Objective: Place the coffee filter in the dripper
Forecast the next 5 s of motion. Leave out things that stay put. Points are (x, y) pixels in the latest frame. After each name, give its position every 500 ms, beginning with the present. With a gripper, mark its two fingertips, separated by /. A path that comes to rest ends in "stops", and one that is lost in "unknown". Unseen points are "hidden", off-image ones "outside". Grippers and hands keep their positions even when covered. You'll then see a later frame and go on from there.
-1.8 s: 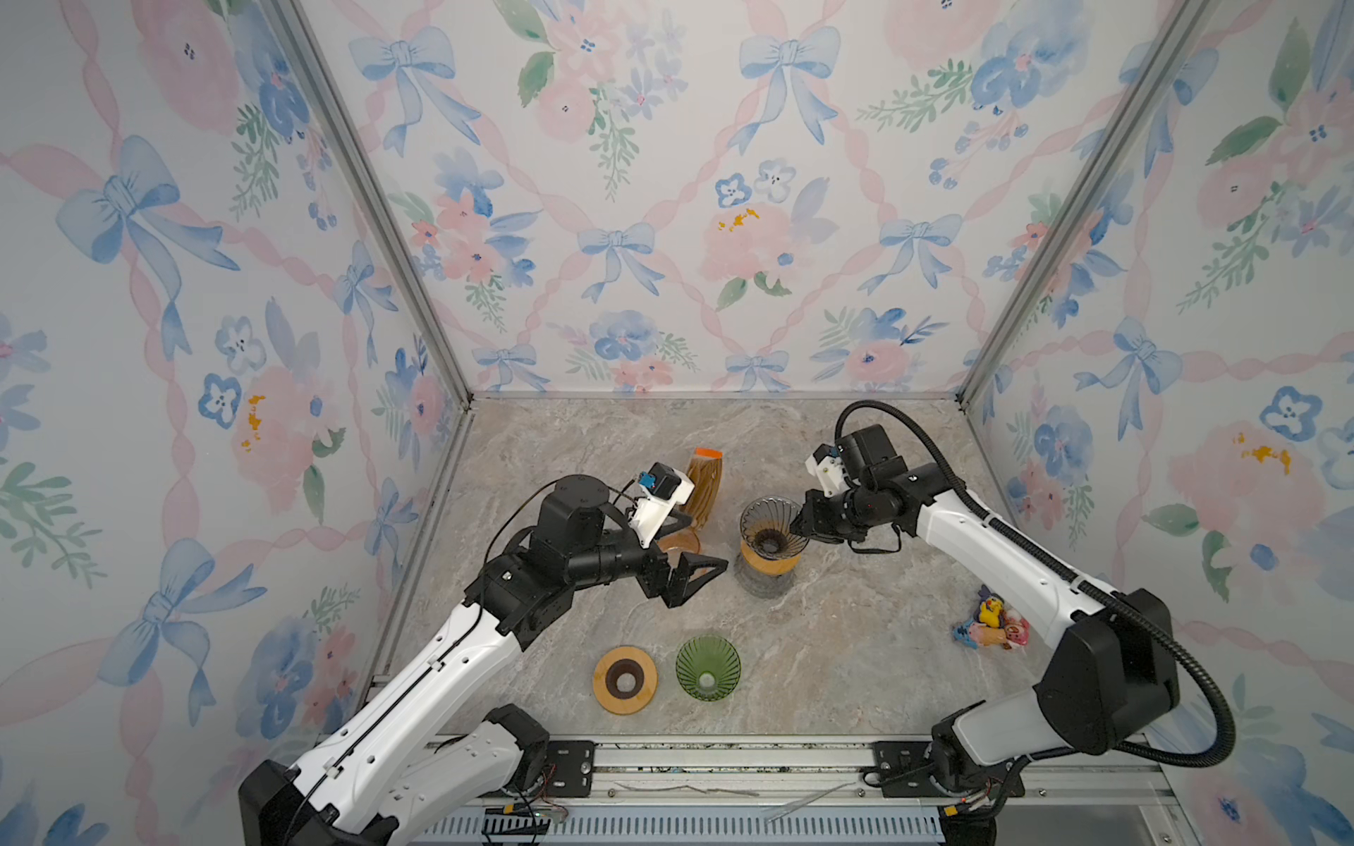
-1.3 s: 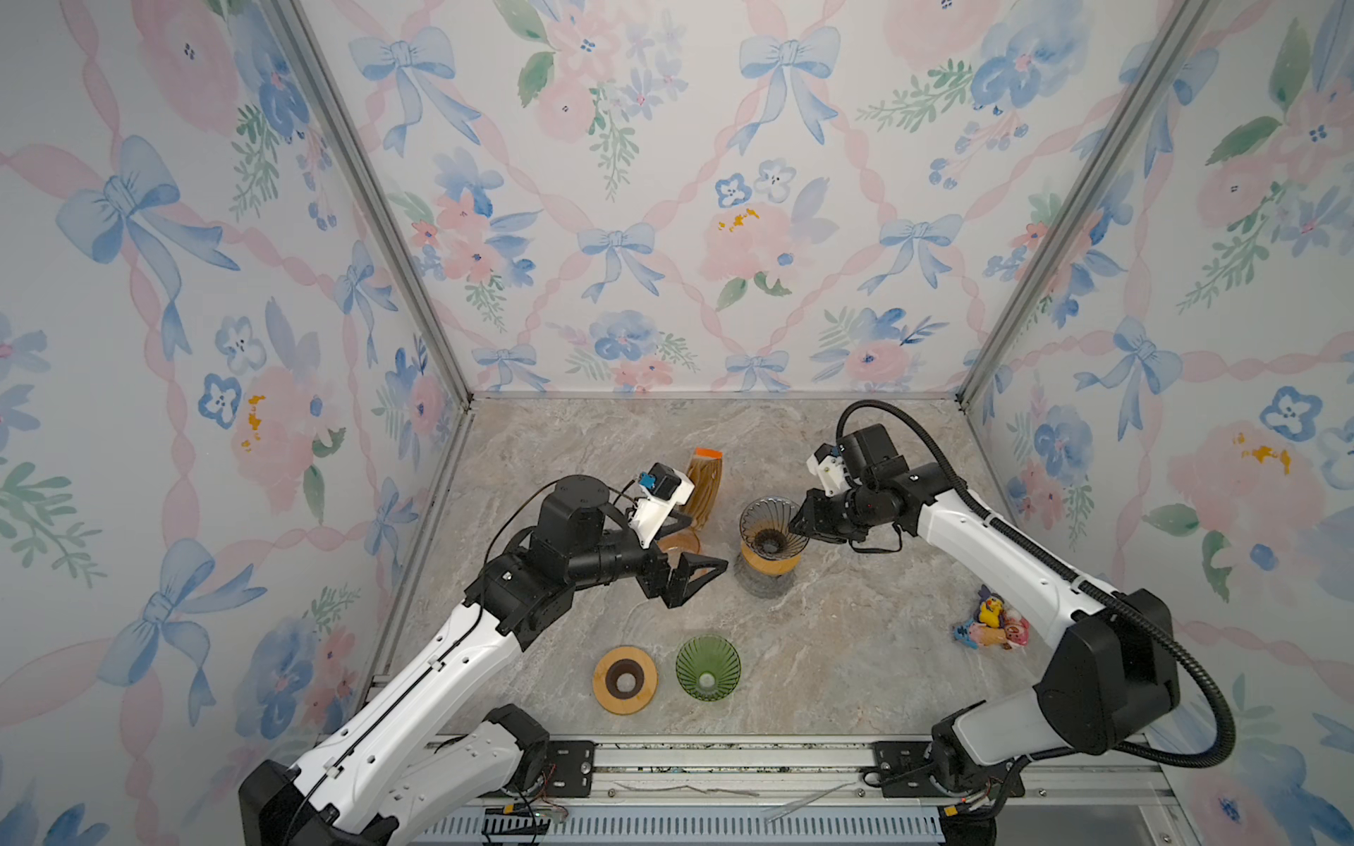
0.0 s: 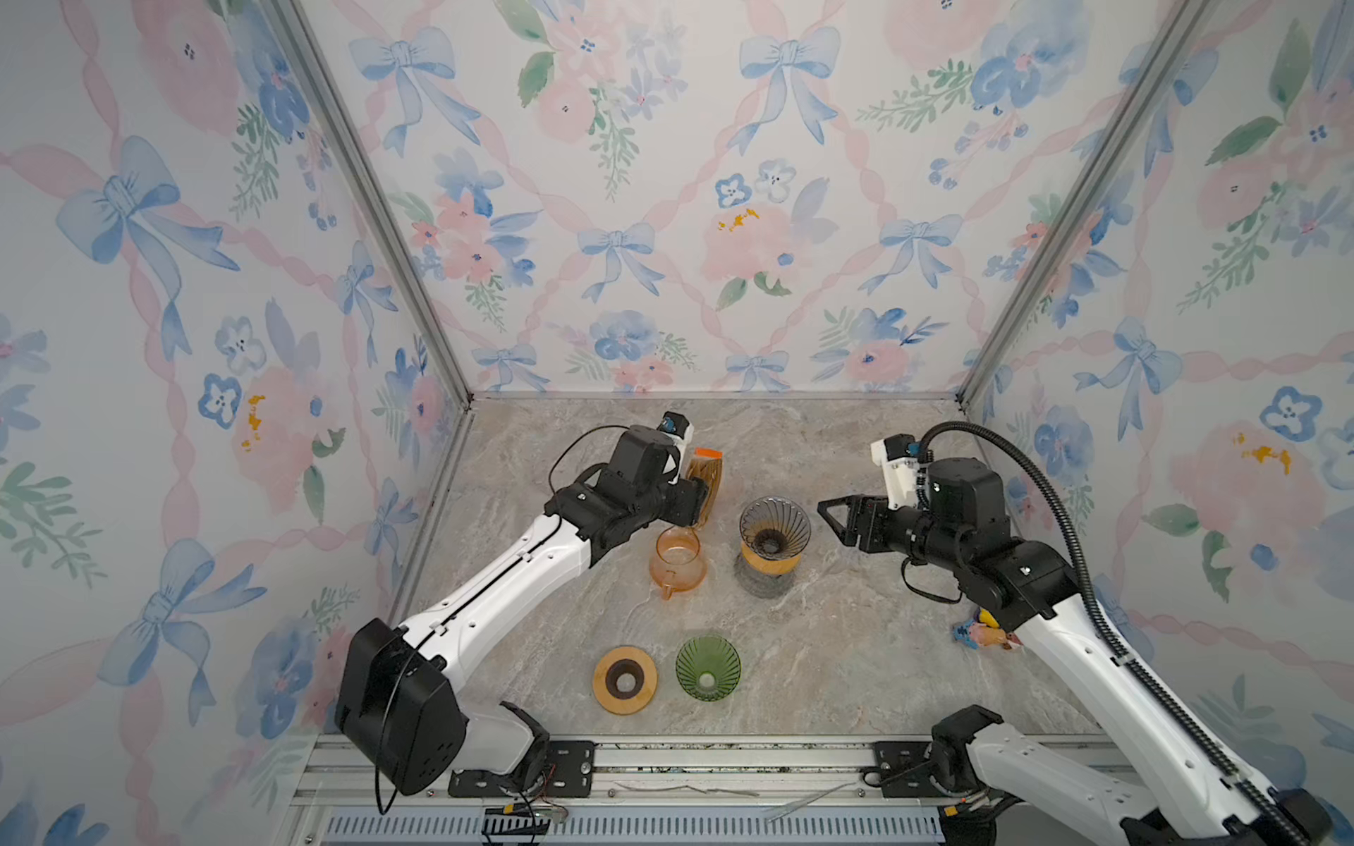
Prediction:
brown paper coffee filter: (704, 491) (704, 491) (704, 491) (704, 491) (704, 491) (704, 491) (704, 488) (706, 471) (728, 467) (762, 503) (772, 519)
robot's left gripper: (671, 479)/(707, 490) (681, 469)/(704, 476) (678, 473)/(691, 476) (686, 471)/(696, 474) (686, 471)/(694, 474) (692, 475)/(694, 475) (694, 464)/(696, 465) (694, 452)/(696, 452) (712, 435)/(714, 434) (751, 486)/(753, 485) (761, 495)/(763, 494)
robot's right gripper: (818, 507)/(847, 507) (820, 509)/(852, 506) (816, 512)/(850, 508) (791, 525)/(832, 515) (789, 527)/(830, 516) (792, 525)/(833, 514) (796, 526)/(838, 518) (799, 518)/(842, 512) (806, 521)/(852, 514) stops

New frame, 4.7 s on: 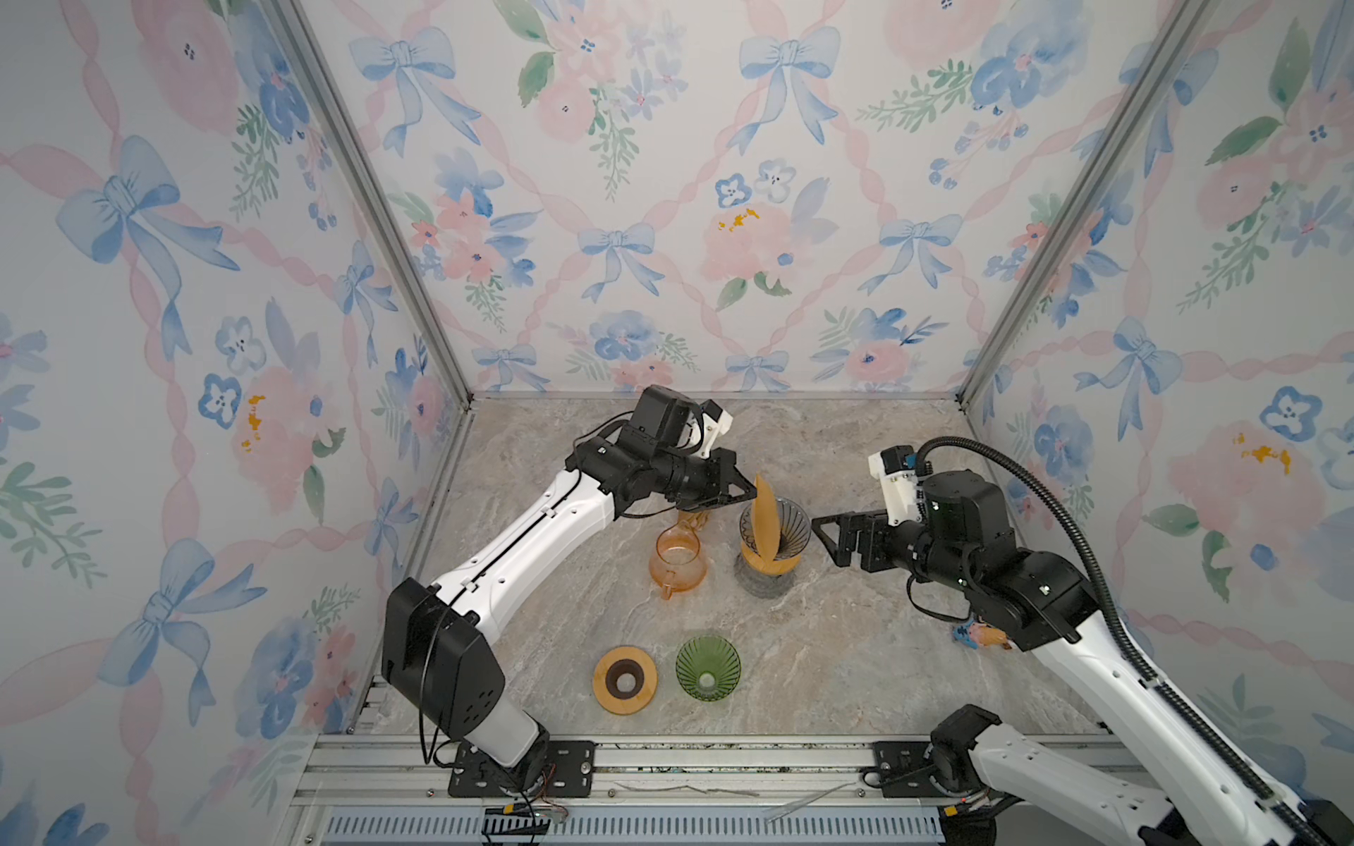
robot's left gripper: (754, 493)/(756, 492) (763, 496)/(765, 495) (762, 498)/(767, 496) (731, 496)/(749, 489) (706, 515)/(756, 517) (708, 515)/(762, 522) (711, 519)/(765, 527) (706, 523)/(759, 533) (705, 519)/(758, 530) (702, 519)/(755, 531) (709, 505)/(762, 517)
robot's right gripper: (813, 524)/(860, 518) (813, 525)/(861, 519) (812, 525)/(861, 519) (810, 522)/(859, 515) (795, 520)/(845, 512) (782, 521)/(831, 511) (774, 525)/(824, 513) (782, 521)/(832, 511) (786, 528)/(834, 521) stops

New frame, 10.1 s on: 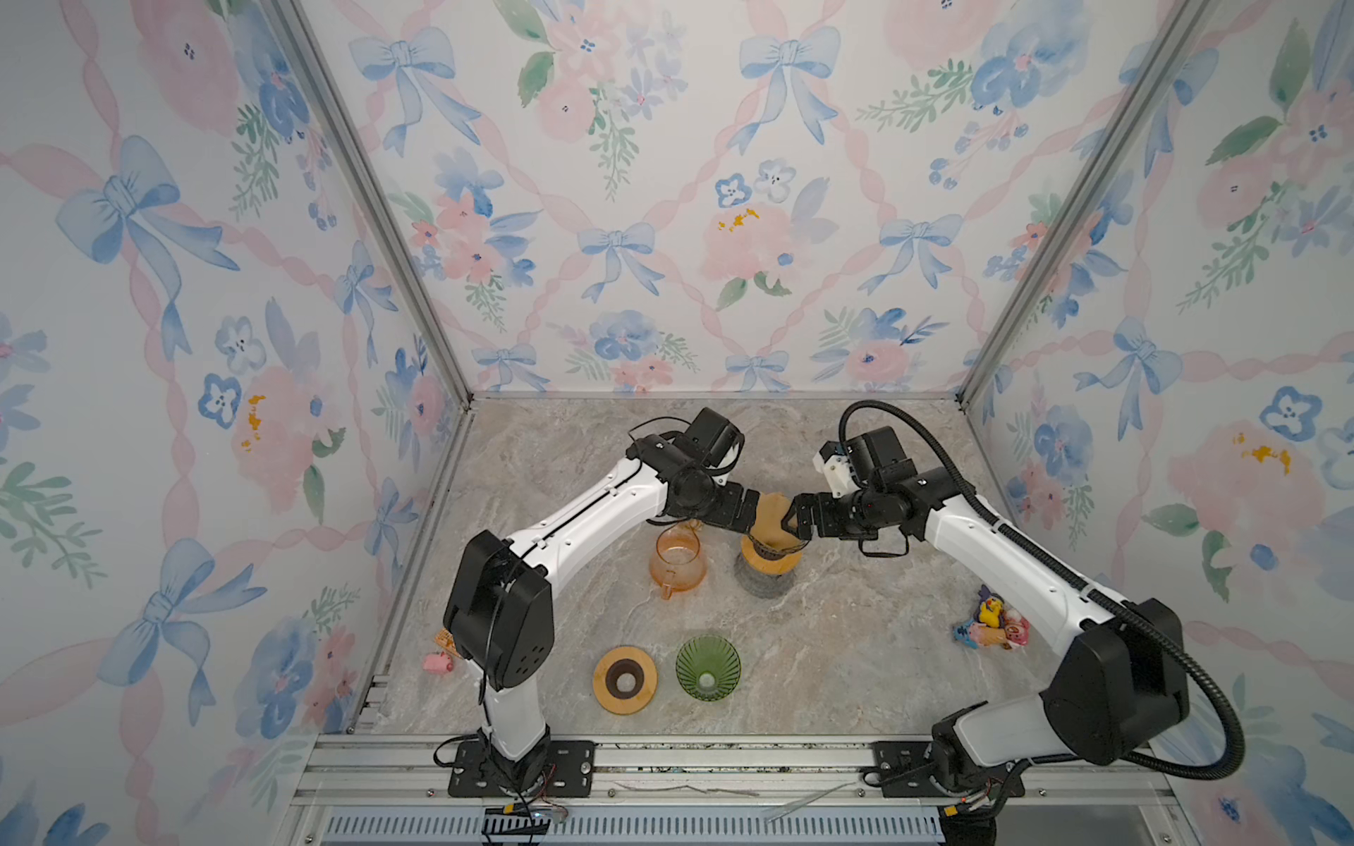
robot's left gripper: (702, 510)/(754, 521) (707, 506)/(759, 518) (681, 518)/(735, 529) (642, 548)/(690, 552) (638, 540)/(674, 541) (638, 541)/(670, 546) (631, 550)/(660, 554) (623, 566)/(653, 572) (609, 568)/(646, 571) (597, 629)/(634, 623) (596, 671)/(633, 662)
robot's right gripper: (784, 525)/(828, 526) (792, 512)/(836, 513) (813, 529)/(858, 526) (805, 558)/(847, 545) (804, 566)/(849, 555) (801, 562)/(851, 553) (802, 563)/(851, 552) (801, 564)/(851, 553) (797, 571)/(844, 557) (783, 590)/(826, 570) (777, 600)/(818, 578)

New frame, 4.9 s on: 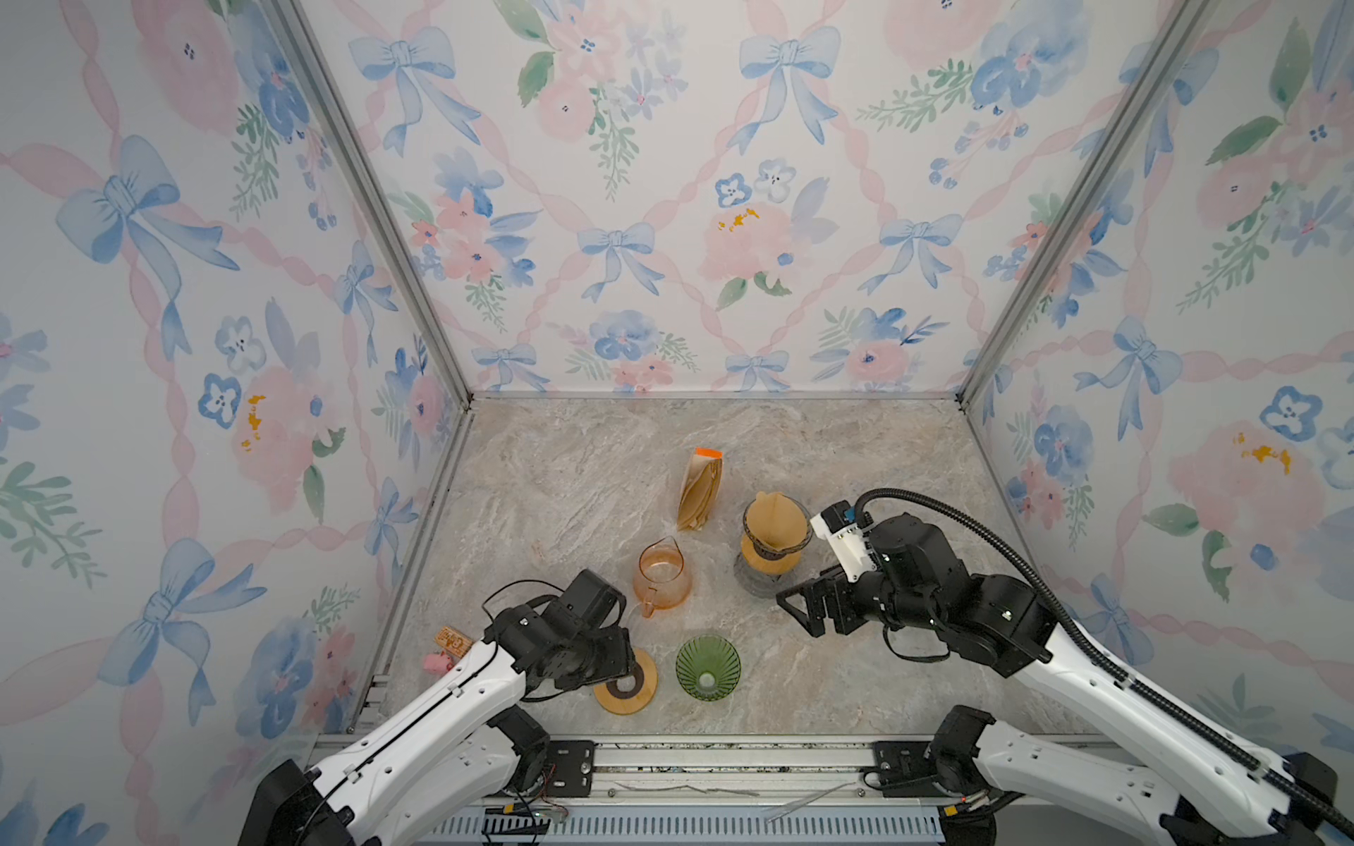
wooden ring holder: (624, 679) (624, 679) (624, 679) (624, 679) (624, 676) (624, 662) (613, 629) (606, 615) stops
robot's left gripper: (597, 671)/(634, 661) (587, 674)/(624, 667) (585, 683)/(623, 677) (584, 687)/(620, 683) (592, 683)/(621, 679) (595, 678)/(616, 674) (580, 641)/(597, 634) (578, 628)/(594, 620) stops
robot's right gripper: (778, 600)/(819, 578) (778, 604)/(819, 582) (779, 607)/(820, 585) (775, 607)/(816, 584) (775, 611)/(816, 588) (778, 611)/(820, 588) (778, 612)/(820, 590) (779, 612)/(820, 590) (792, 596)/(838, 579) (799, 590)/(845, 575) (803, 591)/(850, 576)

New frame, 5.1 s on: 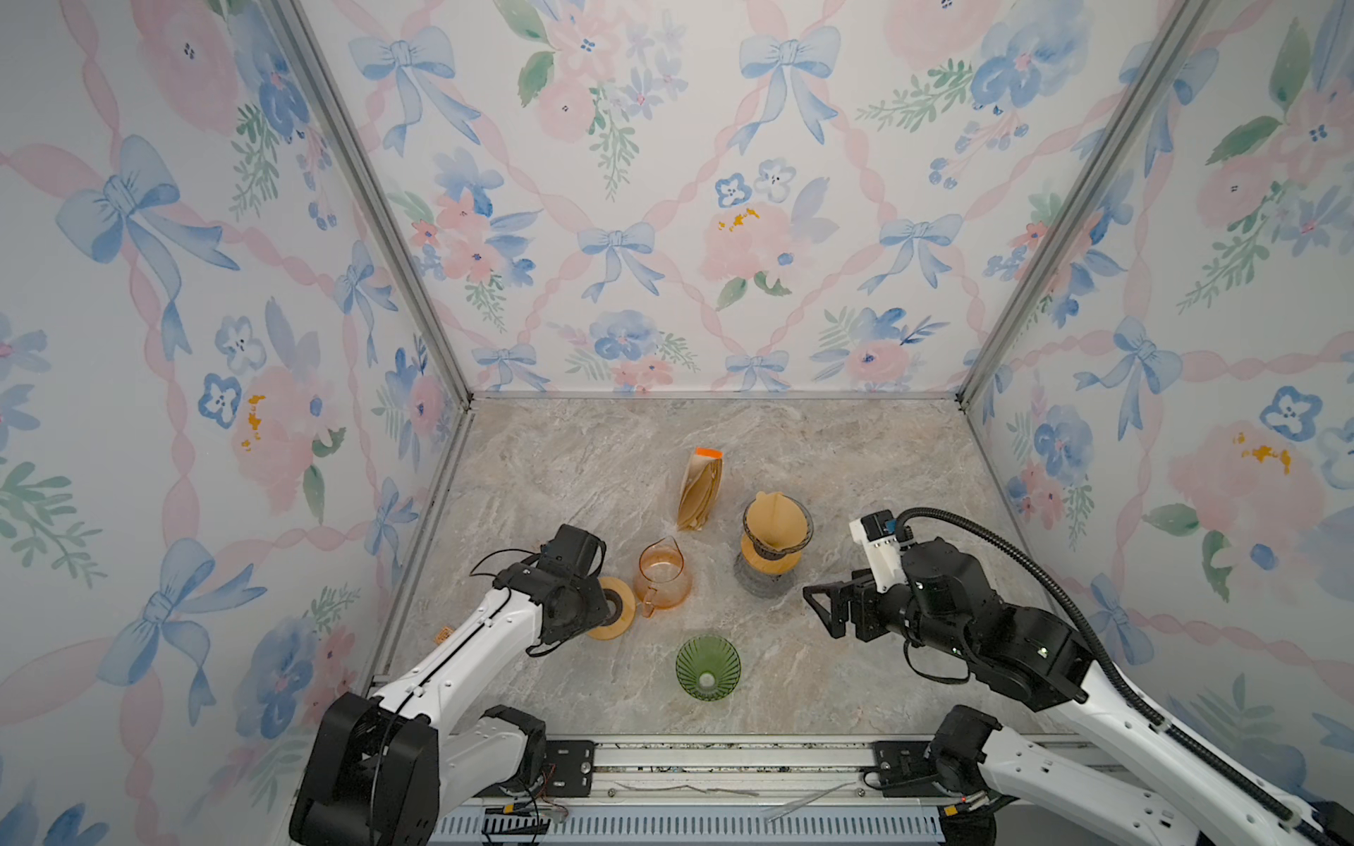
wooden ring holder: (605, 607) (613, 550) (645, 537) (654, 545) (661, 552) stops
robot's left gripper: (579, 622)/(595, 614) (588, 561)/(606, 555) (619, 542)/(637, 542) (634, 544)/(652, 546) (635, 549)/(653, 552) stops

